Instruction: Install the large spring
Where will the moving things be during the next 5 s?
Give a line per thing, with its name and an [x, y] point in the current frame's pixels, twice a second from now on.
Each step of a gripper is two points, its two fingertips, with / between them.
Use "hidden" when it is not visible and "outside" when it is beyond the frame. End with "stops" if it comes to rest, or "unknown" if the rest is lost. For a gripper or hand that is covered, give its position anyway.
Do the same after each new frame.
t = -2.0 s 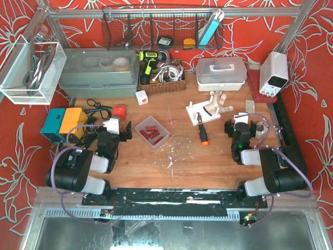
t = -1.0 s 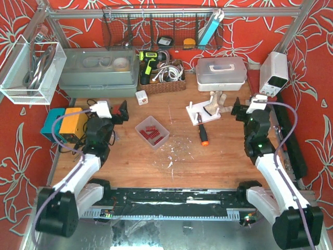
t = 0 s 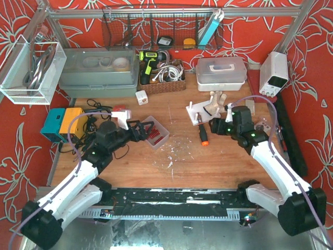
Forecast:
black and orange screwdriver: [202, 130] [202, 130] [202, 130] [203, 129] [206, 127] [228, 121] [235, 128] [237, 130] [239, 133] stops
robot's left gripper: [139, 121]/[153, 123] [148, 128]/[164, 135] [140, 130]/[157, 137] [141, 131]/[158, 137] [139, 129]/[156, 136] [137, 129]/[154, 135] [133, 129]/[151, 135] [130, 131]/[148, 136] [141, 132]/[157, 139] [148, 134]/[163, 143] [144, 130]/[160, 139]
robot's right gripper: [209, 122]/[224, 123] [202, 133]/[212, 131] [197, 132]/[208, 130] [199, 133]/[207, 131] [201, 130]/[208, 129] [226, 120]/[233, 121] [232, 131]/[239, 131] [234, 134]/[242, 134] [234, 129]/[245, 129] [222, 102]/[228, 103] [214, 98]/[220, 98]

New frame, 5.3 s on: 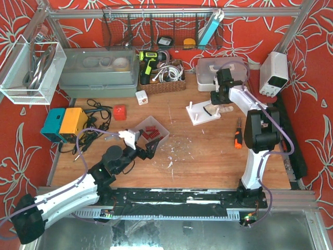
beige work glove: [217, 104] [218, 103] [220, 102] [233, 110] [247, 118] [258, 125] stops
robot's left gripper: [143, 130]/[158, 139] [142, 131]/[158, 139] [141, 131]/[157, 138] [139, 131]/[156, 137] [139, 131]/[156, 138] [138, 131]/[155, 137] [138, 131]/[155, 137] [140, 131]/[156, 136] [144, 122]/[158, 125] [148, 127]/[157, 131] [150, 134]/[157, 138]
robot's right gripper: [215, 101]/[221, 100] [213, 107]/[219, 106] [218, 100]/[219, 100] [238, 96]/[238, 97] [257, 122]/[258, 122] [256, 123]/[260, 126] [237, 111]/[252, 118] [202, 117]/[221, 119] [202, 123]/[220, 123] stops

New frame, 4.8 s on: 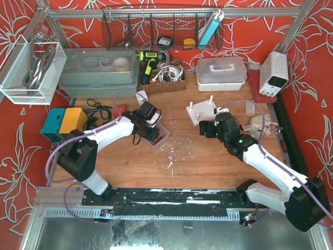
large red spring: hidden hidden hidden [156, 127] [161, 120] [169, 137] [177, 139] [178, 138] [190, 127] hidden hidden
robot's left gripper: [150, 133]/[157, 137] [151, 135]/[157, 139] [152, 136]/[156, 139] [153, 127]/[158, 130] [159, 121]/[163, 125] [168, 136]/[171, 141] [174, 137]/[177, 143] [176, 137]/[179, 143] [162, 124]/[177, 138] [149, 129]/[167, 138] [152, 130]/[168, 140]
robot's right gripper: [200, 122]/[218, 123] [200, 123]/[218, 123] [200, 123]/[218, 123] [200, 123]/[218, 123] [198, 122]/[214, 121] [185, 125]/[193, 122] [175, 136]/[182, 132] [175, 137]/[178, 135] [186, 124]/[192, 122] [207, 108]/[213, 108] [215, 92]/[221, 93]

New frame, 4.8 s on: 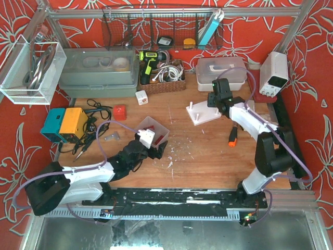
robot's left gripper: [150, 132]/[167, 141] [153, 130]/[169, 141] [153, 130]/[169, 141] [153, 130]/[169, 141] [153, 130]/[169, 141] [152, 129]/[168, 140] [148, 127]/[165, 137] [149, 120]/[162, 126] [151, 118]/[155, 124] [148, 121]/[151, 128] [149, 121]/[151, 129]
robot's right gripper: [213, 97]/[219, 97] [213, 90]/[218, 90] [211, 90]/[216, 90] [210, 93]/[215, 93] [209, 95]/[214, 95] [208, 94]/[218, 94] [206, 99]/[222, 101] [204, 118]/[222, 120] stops

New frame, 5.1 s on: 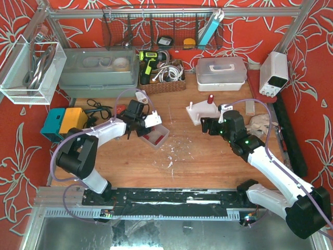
large red spring: [149, 129] hidden hidden hidden [157, 135] [155, 133] [155, 133] hidden hidden [158, 128] [158, 118]
robot's left gripper: [150, 122]/[152, 129] [152, 124]/[153, 131] [152, 124]/[153, 131] [153, 124]/[154, 128] [154, 123]/[155, 126] [152, 122]/[154, 129] [156, 124]/[160, 130] [155, 129]/[159, 137] [154, 136]/[157, 141] [159, 126]/[161, 131] [157, 115]/[161, 119]

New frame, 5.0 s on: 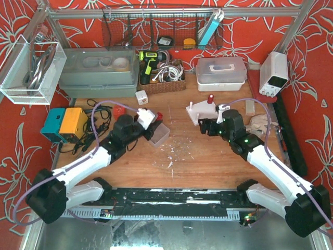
large red spring: [158, 118] [166, 138] [168, 143] [169, 143] [169, 143] [178, 138] hidden hidden hidden [219, 105] [219, 105]
robot's left gripper: [158, 116]/[162, 120] [167, 138]/[170, 143] [170, 140]/[172, 146] [170, 141]/[173, 146] [171, 141]/[173, 147] [164, 130]/[176, 149] [159, 126]/[173, 143] [151, 123]/[168, 136] stops
robot's right gripper: [199, 120]/[216, 120] [188, 122]/[202, 120] [176, 135]/[187, 130] [168, 144]/[179, 138] [166, 145]/[170, 143] [174, 137]/[179, 135] [204, 116]/[210, 115] [218, 103]/[224, 103] [219, 102]/[225, 102] [217, 104]/[223, 104] [217, 106]/[222, 106]

